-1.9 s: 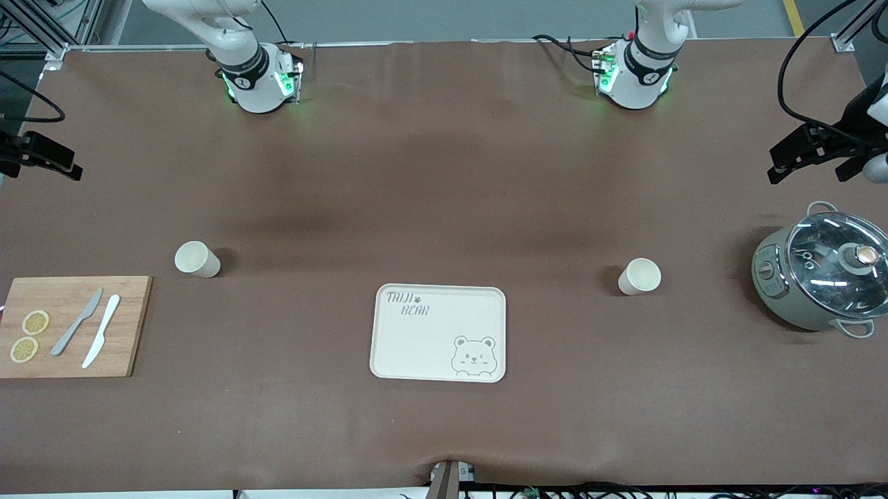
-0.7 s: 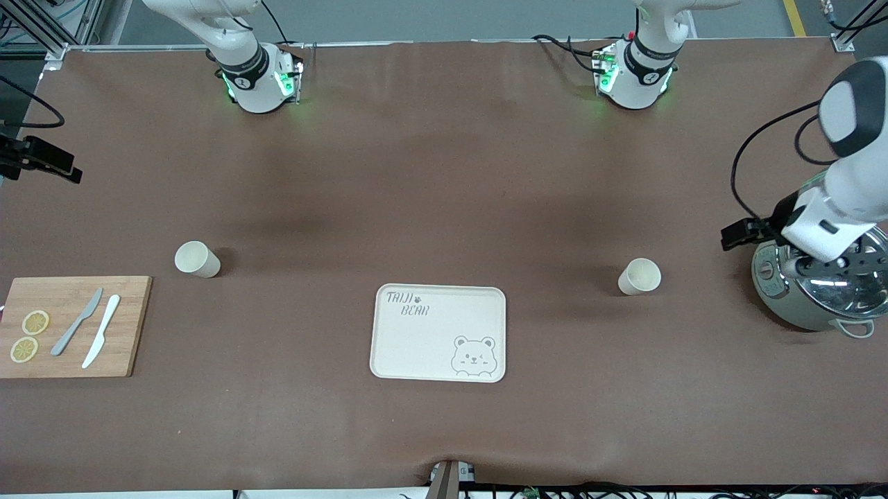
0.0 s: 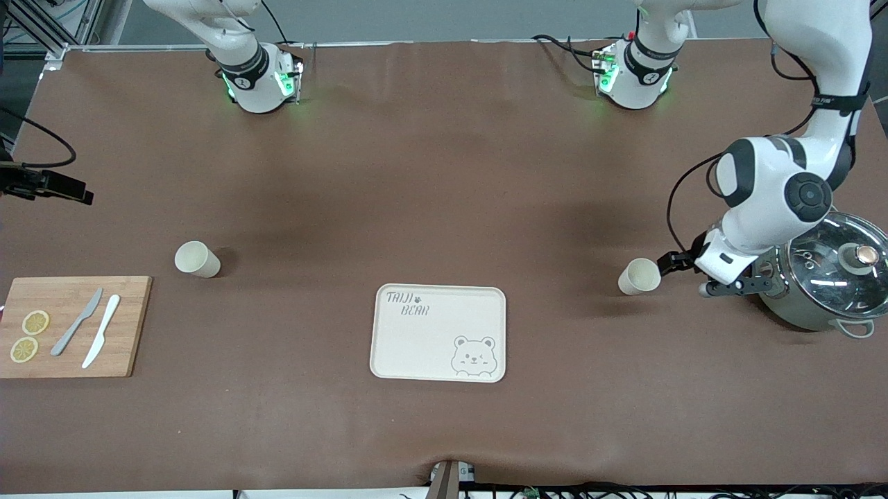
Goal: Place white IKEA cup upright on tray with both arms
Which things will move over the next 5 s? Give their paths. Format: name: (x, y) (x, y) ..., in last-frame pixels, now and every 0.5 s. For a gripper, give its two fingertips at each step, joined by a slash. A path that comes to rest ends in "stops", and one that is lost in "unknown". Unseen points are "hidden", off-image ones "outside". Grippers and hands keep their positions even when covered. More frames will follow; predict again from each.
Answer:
white cup: (640, 276) (640, 276) (631, 279) (583, 303) (535, 327) (494, 329) (477, 332) stops
white cup: (197, 259) (197, 259) (197, 259) (197, 259) (197, 259) (197, 259) (197, 259) (224, 267) (261, 277) (312, 289) (373, 303)
robot's left gripper: (661, 273)/(693, 270) (646, 278)/(662, 276) (643, 279)/(644, 279) (614, 298)/(615, 298) (546, 327)/(547, 327) (501, 329)/(502, 329) (484, 326)/(491, 324) (480, 335)/(511, 324) (551, 333)/(589, 316) (658, 313)/(701, 299) (763, 291)/(815, 286)
robot's right gripper: (37, 194)/(90, 199) (45, 212)/(94, 218) (73, 233)/(117, 240) (110, 242)/(149, 248) (136, 248)/(171, 254) (157, 253)/(181, 258) (175, 255)/(184, 257) (186, 256)/(186, 256) (222, 269)/(222, 269) (295, 279)/(295, 279) (373, 296)/(373, 297)

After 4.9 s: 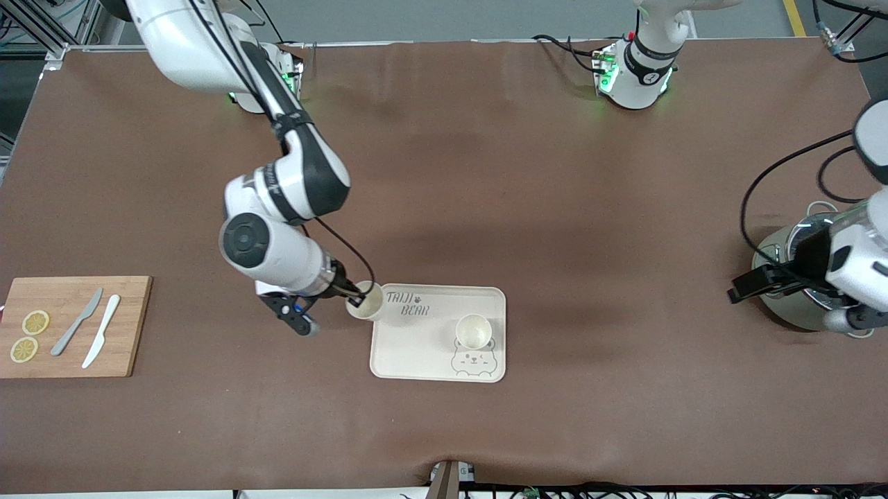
white cup: (366, 301) (391, 308) stops
robot's left gripper: (736, 297)/(785, 290) (797, 275)/(856, 273) (822, 251)/(883, 247) (812, 223)/(874, 221) (777, 201)/(839, 202) (763, 194)/(824, 193) (758, 185)/(818, 184) (759, 185)/(818, 178) (755, 185)/(813, 178) (755, 186)/(814, 179) (758, 191)/(817, 185)
robot's right gripper: (356, 292)/(357, 292) (380, 299)/(381, 300) (385, 298)/(386, 299) (384, 296)/(388, 299) (374, 292)/(393, 308) (337, 278)/(369, 304) (243, 258)/(280, 283) (147, 236)/(194, 250) (60, 201)/(115, 206) (3, 164)/(63, 163) (17, 165)/(76, 164)

